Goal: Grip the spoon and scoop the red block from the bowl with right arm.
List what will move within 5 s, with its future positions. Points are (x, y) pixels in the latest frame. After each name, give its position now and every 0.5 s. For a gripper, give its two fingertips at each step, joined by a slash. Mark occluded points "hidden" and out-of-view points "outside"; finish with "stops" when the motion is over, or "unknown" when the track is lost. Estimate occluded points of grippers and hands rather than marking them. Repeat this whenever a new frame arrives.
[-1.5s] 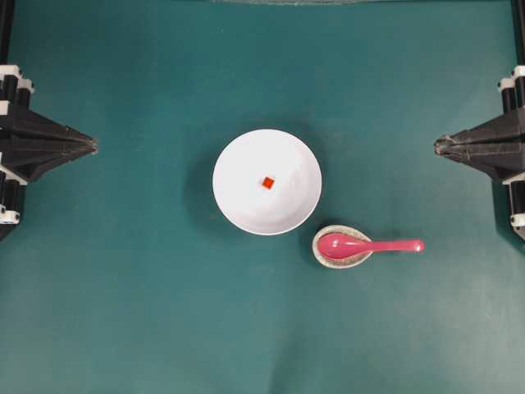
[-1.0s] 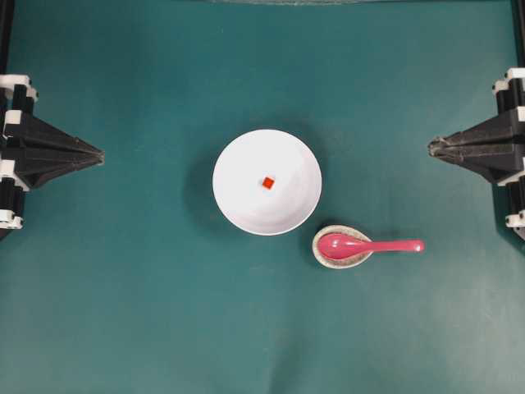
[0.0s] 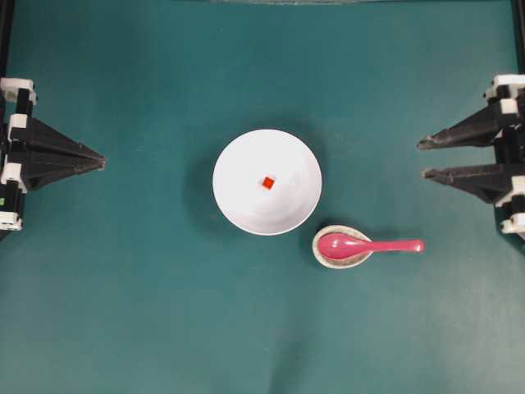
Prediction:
robot's right gripper: (428, 189)/(423, 134) (410, 221)/(403, 173) (405, 240)/(399, 196) (403, 252)/(397, 210) (393, 263)/(388, 221) (393, 265)/(388, 223) (391, 260)/(388, 220) (388, 260)/(385, 220) (388, 263)/(384, 223) (387, 264)/(383, 227) (387, 256)/(385, 226)

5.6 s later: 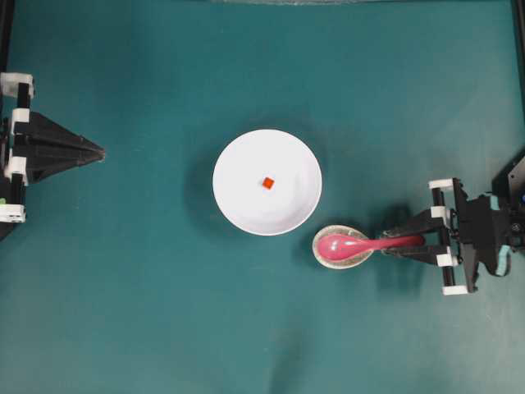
pink soup spoon: (366, 245) (372, 250) (372, 208) (375, 177) (337, 167) (318, 172) (299, 177) (301, 176) (303, 174) (294, 175) (291, 175)
robot's right gripper: (388, 256)/(386, 227) (398, 260)/(393, 229) (400, 224)/(395, 190) (405, 189)/(402, 155) (368, 174)/(367, 142) (329, 174)/(329, 144) (324, 180)/(324, 151) (321, 177)/(323, 148) (324, 177)/(325, 148) (312, 179)/(313, 151) (313, 179)/(314, 151)

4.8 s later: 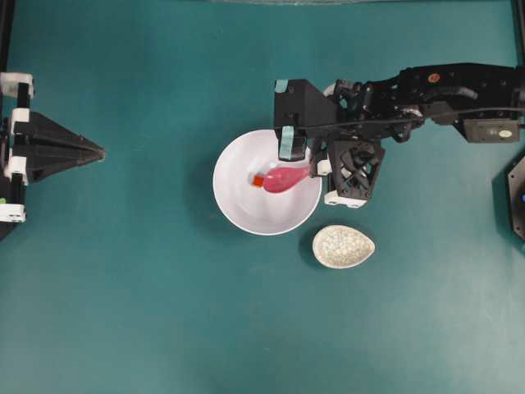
pink soup spoon: (290, 176) (291, 175) (291, 174) (279, 179) (256, 173) (252, 175) (252, 173) (255, 166) (260, 156) (266, 144) (277, 137)
small red block: (258, 181) (258, 182) (259, 183) (250, 184) (227, 181) (226, 181) (225, 177) (226, 169) (228, 159) (232, 145) (242, 137)
robot's right gripper: (312, 179)/(313, 151) (314, 180)/(315, 151) (313, 177)/(313, 148) (300, 182)/(300, 153) (276, 178)/(277, 149) (268, 180)/(269, 151) (270, 179)/(271, 149) (274, 176)/(276, 146) (284, 161)/(287, 130) (287, 153)/(291, 120) (302, 154)/(306, 120)

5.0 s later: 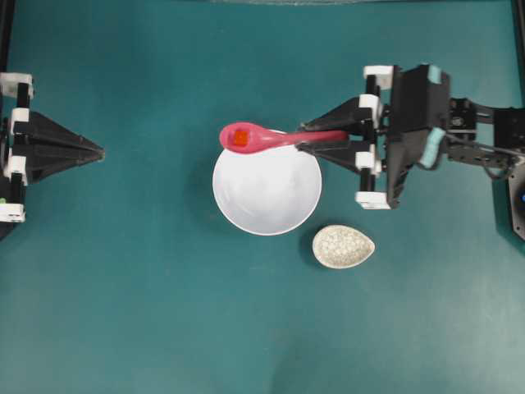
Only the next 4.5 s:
pink soup spoon: (276, 138) (296, 132) (307, 133) (300, 145) (293, 157) (294, 154) (296, 150) stops
small red block: (240, 138) (260, 131) (270, 132) (264, 145) (258, 157) (259, 154) stops
robot's left gripper: (109, 151)/(109, 159) (106, 153)/(106, 160) (99, 150)/(98, 158) stops
robot's right gripper: (301, 154)/(304, 120) (328, 149)/(332, 113) (339, 153)/(342, 117) (336, 168)/(339, 134) (317, 171)/(319, 138) (317, 169)/(319, 135) (323, 164)/(326, 129) stops

